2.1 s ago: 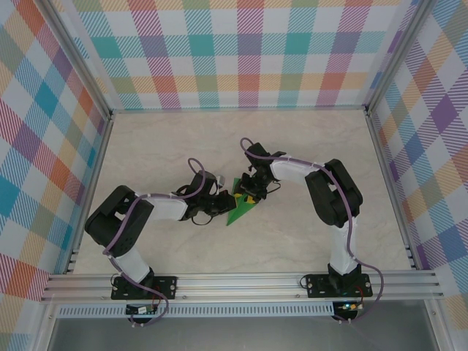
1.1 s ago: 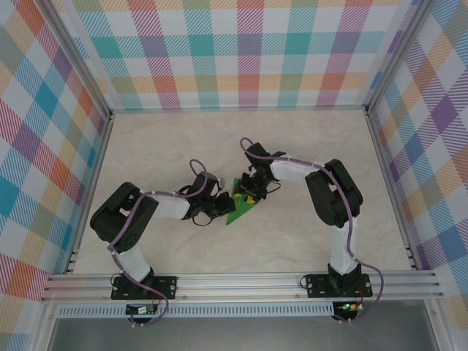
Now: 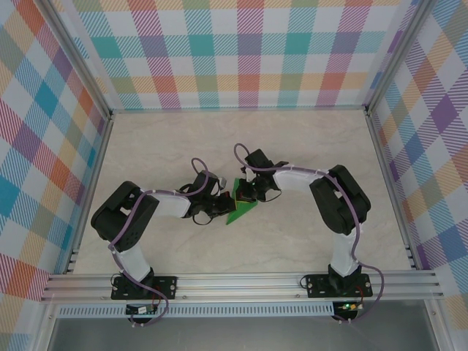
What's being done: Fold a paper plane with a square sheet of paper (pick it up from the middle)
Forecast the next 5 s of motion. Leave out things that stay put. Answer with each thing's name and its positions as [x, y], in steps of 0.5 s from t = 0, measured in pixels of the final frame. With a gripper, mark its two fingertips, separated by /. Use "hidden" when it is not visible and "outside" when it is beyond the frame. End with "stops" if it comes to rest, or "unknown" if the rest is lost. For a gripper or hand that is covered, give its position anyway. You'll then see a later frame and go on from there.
robot's left gripper: [235, 209]/[235, 209] [235, 209]/[235, 209] [234, 209]/[234, 209] [235, 209]/[235, 209] [234, 209]/[234, 209] [234, 209]/[234, 209] [237, 208]/[237, 208] [235, 212]/[235, 212] [234, 214]/[234, 214] [232, 216]/[232, 216] [231, 219]/[231, 219]
robot's right gripper: [237, 200]/[237, 200] [239, 198]/[239, 198] [253, 184]/[253, 184] [259, 175]/[259, 175] [238, 194]/[238, 194] stops

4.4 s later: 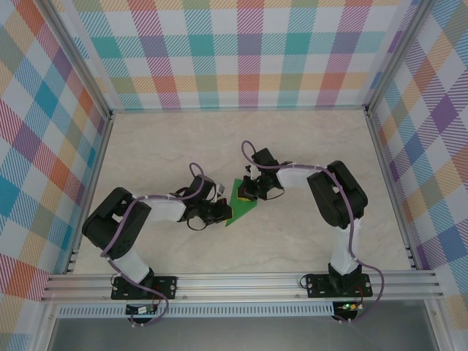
robot's left gripper: [232, 216]/[232, 216] [231, 219]/[231, 219] [229, 220]/[229, 220] [225, 224]/[225, 224] [231, 212]/[231, 212] [231, 216]/[231, 216] stops
robot's right gripper: [239, 198]/[239, 198] [239, 198]/[239, 198] [239, 198]/[239, 198] [239, 198]/[239, 198] [239, 198]/[239, 198] [239, 198]/[239, 198] [237, 197]/[237, 197] [236, 206]/[236, 206] [233, 206]/[233, 206] [243, 195]/[243, 195] [259, 175]/[259, 175]

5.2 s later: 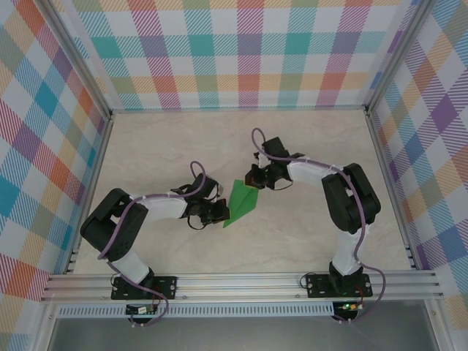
green folded paper: [241, 200] [241, 201] [241, 201] [240, 203] [240, 203] [240, 203] [239, 202] [237, 195] [231, 173] [229, 165] [225, 167]
robot's left gripper: [228, 218]/[228, 218] [232, 213]/[232, 213] [233, 215]/[233, 215] [225, 227]/[225, 227] [229, 211]/[230, 210] [226, 211]/[230, 209] [221, 208]/[228, 205] [203, 202]/[218, 191] [214, 193]/[224, 177] [220, 176]/[223, 167] [221, 173]/[221, 172]
robot's right gripper: [246, 184]/[246, 184] [233, 200]/[233, 200] [233, 201]/[233, 201] [233, 203]/[233, 203] [233, 198]/[238, 199] [245, 193]/[254, 199] [234, 195]/[240, 199] [233, 192]/[234, 192] [229, 161]/[230, 162] [226, 160]/[227, 161] [226, 161]/[228, 165]

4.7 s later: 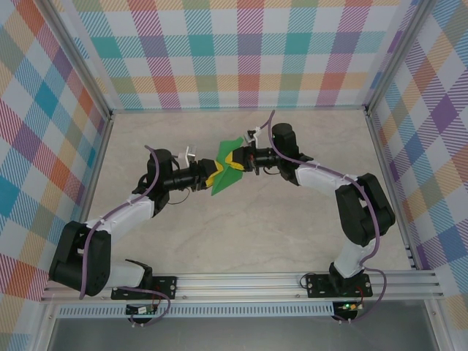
green folded paper: [229, 165] [223, 169] [200, 183] [207, 192] [210, 193] [210, 194] [213, 195] [219, 196] [224, 198] stops
robot's left gripper: [221, 173]/[222, 168] [217, 174]/[218, 173] [190, 184]/[191, 184] [206, 196]/[217, 198] [188, 182]/[210, 173] [165, 202]/[184, 186] [174, 202]/[190, 186] [189, 205]/[202, 191] [196, 208]/[210, 193] [205, 209]/[216, 197] [212, 211]/[221, 202]
robot's right gripper: [226, 160]/[227, 161] [230, 162]/[237, 170] [253, 170]/[272, 180] [263, 175]/[283, 185] [238, 190]/[251, 194] [200, 202]/[209, 202] [215, 203]/[222, 203] [229, 208]/[236, 207] [227, 202]/[235, 202] [230, 201]/[236, 202] [233, 198]/[238, 201]

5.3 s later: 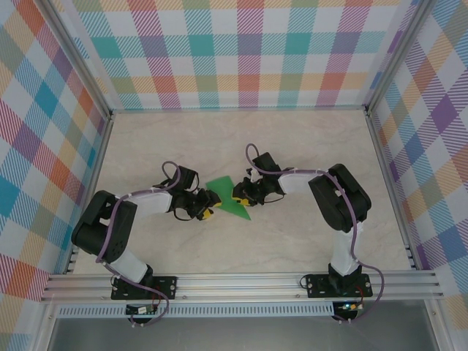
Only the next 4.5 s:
robot's left gripper: [213, 212]/[221, 205] [217, 207]/[222, 202] [222, 200]/[224, 198] [224, 199]/[224, 199] [224, 199]/[224, 199] [224, 200]/[224, 200] [224, 198]/[224, 198] [223, 199]/[224, 199] [206, 190]/[214, 180] [214, 197]/[219, 191]
robot's right gripper: [233, 198]/[238, 201] [234, 197]/[238, 200] [233, 195]/[240, 200] [231, 195]/[243, 193] [227, 210]/[237, 200] [232, 208]/[238, 202] [232, 209]/[238, 202] [233, 206]/[236, 202] stops

